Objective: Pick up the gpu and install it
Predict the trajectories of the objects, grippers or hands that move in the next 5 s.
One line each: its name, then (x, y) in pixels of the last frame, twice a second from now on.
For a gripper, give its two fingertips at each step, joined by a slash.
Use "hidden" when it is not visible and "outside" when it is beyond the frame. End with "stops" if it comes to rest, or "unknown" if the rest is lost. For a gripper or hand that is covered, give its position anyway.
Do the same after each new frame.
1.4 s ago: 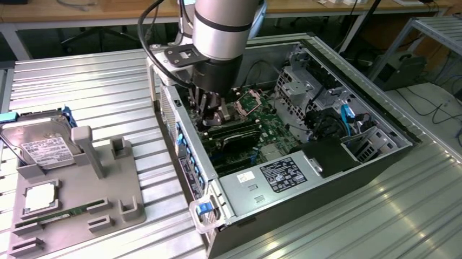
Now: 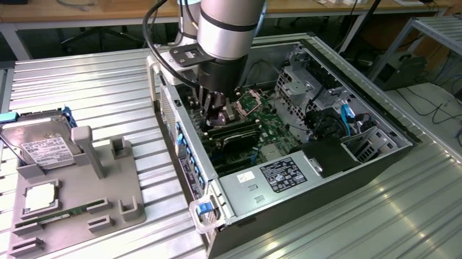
gripper: (206, 128)/(206, 128) (207, 128)/(207, 128) (206, 128)/(206, 129) (203, 129)/(203, 129) (206, 129)/(206, 130) (207, 131)/(207, 131) (205, 133)/(205, 133) (202, 134)/(202, 134) (200, 135)/(200, 136) stops

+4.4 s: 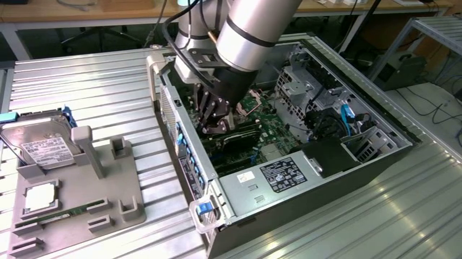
gripper: (198, 136)/(198, 136) (198, 137)/(198, 138) (198, 140)/(198, 140) (199, 139)/(199, 140) (202, 138)/(202, 138) (208, 138)/(208, 138) (207, 139)/(207, 139) (207, 140)/(207, 140) (206, 141)/(206, 141) (206, 139)/(207, 140) (207, 136)/(207, 136)

